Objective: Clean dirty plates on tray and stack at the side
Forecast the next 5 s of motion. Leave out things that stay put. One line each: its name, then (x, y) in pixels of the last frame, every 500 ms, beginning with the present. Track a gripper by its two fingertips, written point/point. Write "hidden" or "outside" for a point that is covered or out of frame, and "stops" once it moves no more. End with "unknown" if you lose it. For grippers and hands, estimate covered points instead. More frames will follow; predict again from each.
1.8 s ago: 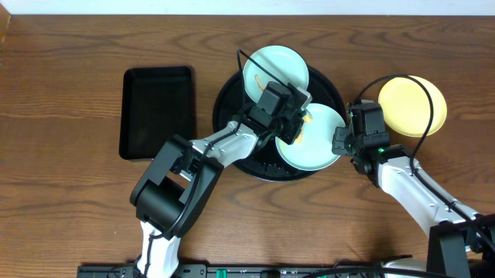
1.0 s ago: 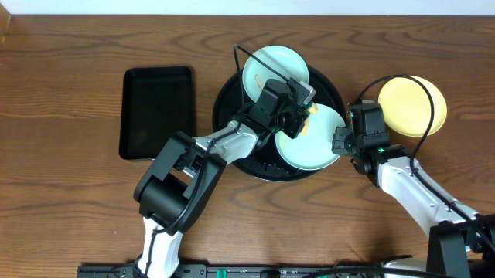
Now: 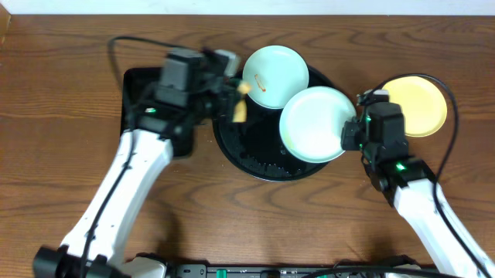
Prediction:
light green plate: (318, 124) (314, 107) (308, 99) (315, 93) (365, 88) (416, 83) (429, 85) (409, 101) (412, 106) stops
green and yellow sponge: (239, 102) (191, 134) (193, 141) (193, 140) stops
robot's left gripper: (237, 94)/(239, 95) (191, 129)/(193, 129) (193, 135)/(195, 135) stops
robot's right gripper: (355, 118)/(355, 118) (350, 99)/(350, 99) (325, 92)/(325, 92) (336, 90)/(336, 90) (404, 73)/(404, 73) (455, 89)/(455, 89) (456, 103)/(456, 103) (443, 111)/(445, 113) (424, 72)/(445, 80) (308, 66)/(340, 51) (295, 56)/(306, 49)

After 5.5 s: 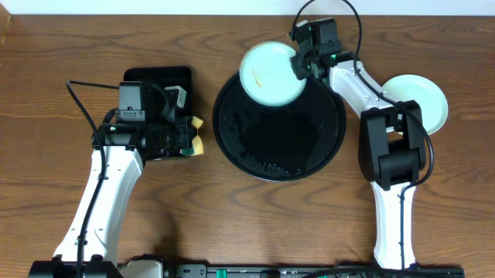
light green plate: (273, 73) (305, 89) (321, 118) (320, 122) (321, 120) (321, 112) (312, 118) (304, 122) (299, 123) (294, 124) (294, 124)
green and yellow sponge: (193, 136) (193, 136) (193, 136) (193, 136) (193, 135) (193, 131) (228, 115) (258, 104) (268, 111) (278, 118) (282, 127)
robot's left gripper: (193, 130)/(195, 130) (193, 131)/(195, 130) (193, 131)/(195, 131) (193, 131)/(195, 130) (193, 130)/(195, 130) (193, 126)/(195, 126) (213, 103)/(215, 103) (264, 98)/(266, 99) (271, 98)/(273, 99) (278, 111)/(280, 112) (281, 121)/(283, 121)
robot's right gripper: (300, 58)/(300, 58) (346, 69)/(346, 69) (353, 118)/(354, 118) (352, 124)/(360, 126) (357, 126)/(357, 126) (356, 109)/(356, 109) (344, 109)/(344, 109) (338, 119)/(338, 119) (327, 126)/(327, 126) stops

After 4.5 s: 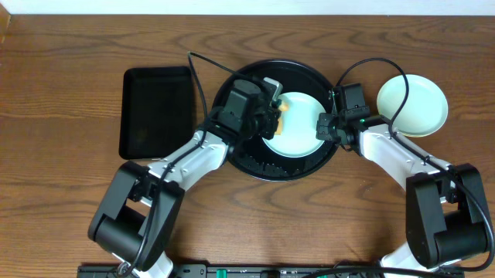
green and yellow sponge: (278, 118) (282, 127) (281, 122) (280, 118) (280, 113) (276, 108) (277, 106) (279, 103) (287, 99) (245, 99) (190, 100)
robot's left gripper: (278, 111)/(280, 112) (281, 121)/(283, 121) (282, 117)/(283, 117) (278, 111)/(280, 112) (279, 107)/(281, 108) (277, 102)/(278, 102) (277, 100)/(279, 101) (278, 98)/(280, 99) (287, 94)/(289, 94) (286, 66)/(288, 67) (164, 88)/(165, 88)

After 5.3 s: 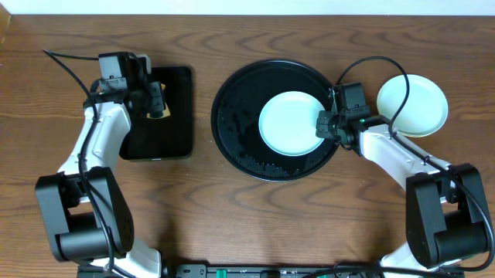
light green plate: (292, 124) (292, 124) (292, 124) (292, 125) (291, 124) (287, 57) (285, 71) (355, 81) (403, 96) (412, 104) (412, 104)
robot's left gripper: (153, 97)/(159, 96) (143, 99)/(170, 96) stops
robot's right gripper: (327, 123)/(327, 123) (327, 123)/(327, 123) (333, 105)/(344, 104) (320, 120)/(329, 119) (323, 121)/(323, 121) (338, 26)/(338, 26) (297, 61)/(297, 61) (380, 69)/(380, 69) (451, 117)/(454, 119) (376, 100)/(399, 104) (331, 108)/(364, 102)

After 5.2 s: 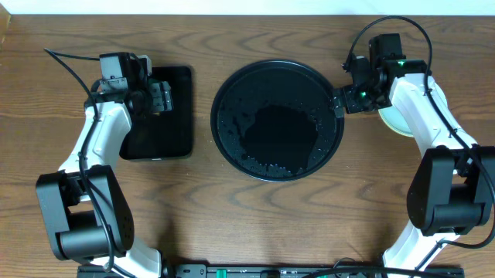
robot's left gripper: (143, 99)/(170, 96) (143, 99)/(170, 96) (143, 99)/(170, 96) (143, 99)/(170, 96) (143, 99)/(170, 96) (143, 99)/(170, 96) (143, 99)/(170, 96) (142, 98)/(169, 95) (87, 64)/(131, 63) (102, 150)/(145, 149) (116, 145)/(156, 146)
robot's right gripper: (330, 108)/(363, 102) (342, 83)/(386, 67) (413, 175)/outside (368, 152)/(420, 143) (357, 160)/(401, 155) (361, 160)/(405, 156) stops

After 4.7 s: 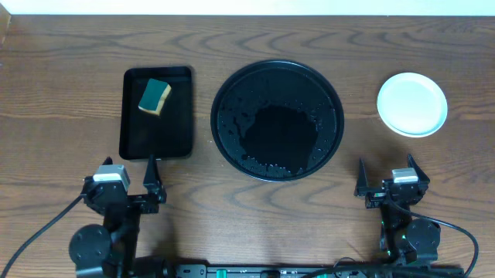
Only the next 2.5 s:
robot's left gripper: (112, 157)/(152, 155) (120, 146)/(159, 147) (137, 155)/(171, 155) (137, 159)/(171, 158) stops

